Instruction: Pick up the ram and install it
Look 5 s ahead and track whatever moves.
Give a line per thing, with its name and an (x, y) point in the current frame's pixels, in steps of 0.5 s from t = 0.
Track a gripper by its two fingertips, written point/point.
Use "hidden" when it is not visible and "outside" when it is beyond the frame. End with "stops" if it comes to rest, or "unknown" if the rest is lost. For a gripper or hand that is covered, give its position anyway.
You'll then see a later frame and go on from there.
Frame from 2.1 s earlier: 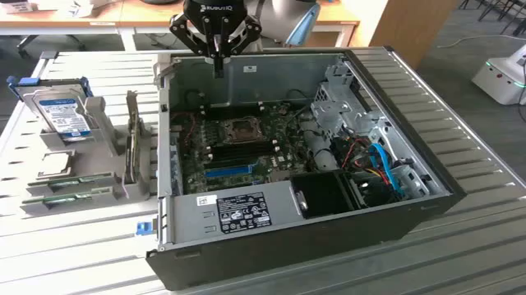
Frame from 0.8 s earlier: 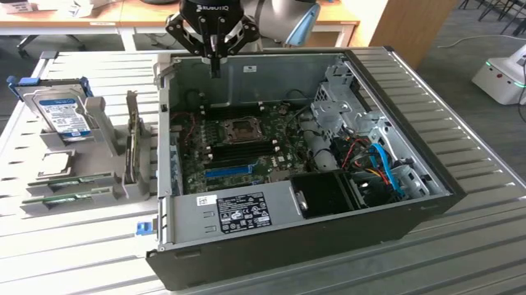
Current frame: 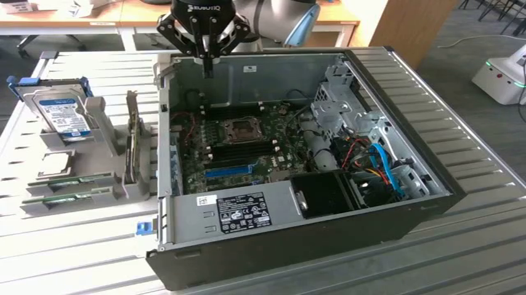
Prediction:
black Robotiq gripper: (206, 78)/(211, 78) (202, 78)/(207, 78) (197, 78)/(202, 78) (191, 78)/(196, 78) (185, 78)/(190, 78) (180, 79)/(184, 79) (174, 79)/(179, 79) (168, 80)/(173, 80) (162, 81)/(167, 81) (153, 82)/(159, 82) (145, 83)/(150, 82)

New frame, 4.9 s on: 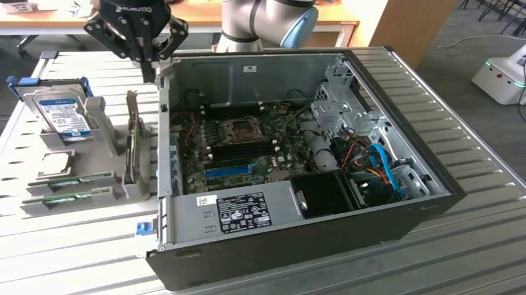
black Robotiq gripper: (146, 82)/(152, 82) (136, 83)/(142, 83) (125, 84)/(131, 84) (115, 85)/(120, 85) (104, 85)/(110, 85) (94, 86)/(100, 86) (85, 86)/(91, 86) (77, 87)/(82, 87) (69, 88)/(75, 88) stops

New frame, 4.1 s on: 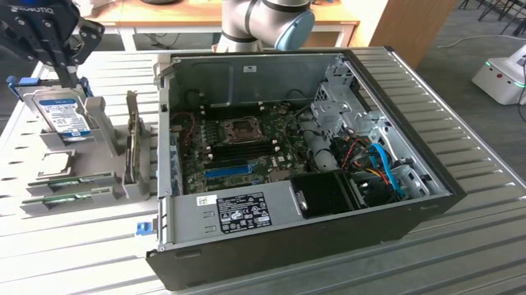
black Robotiq gripper: (67, 88)/(73, 88) (66, 88)/(72, 88) (65, 88)/(71, 88) (64, 88)/(70, 88) (63, 88)/(68, 88) (58, 88)/(63, 88) (50, 88)/(57, 88) (43, 89)/(49, 88) (35, 89)/(42, 89) (29, 90)/(36, 90) (25, 90)/(31, 90)

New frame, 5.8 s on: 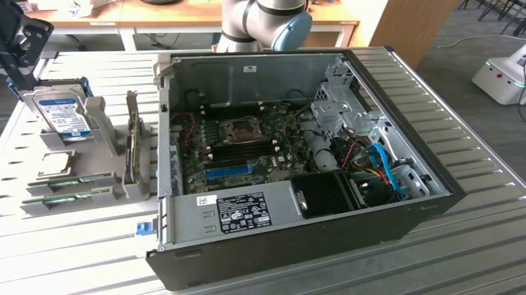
black Robotiq gripper: (25, 90)/(31, 90) (25, 90)/(31, 90) (25, 90)/(31, 90) (24, 91)/(31, 91) (23, 92)/(30, 92) (22, 95)/(28, 94) (20, 98)/(27, 98) stops

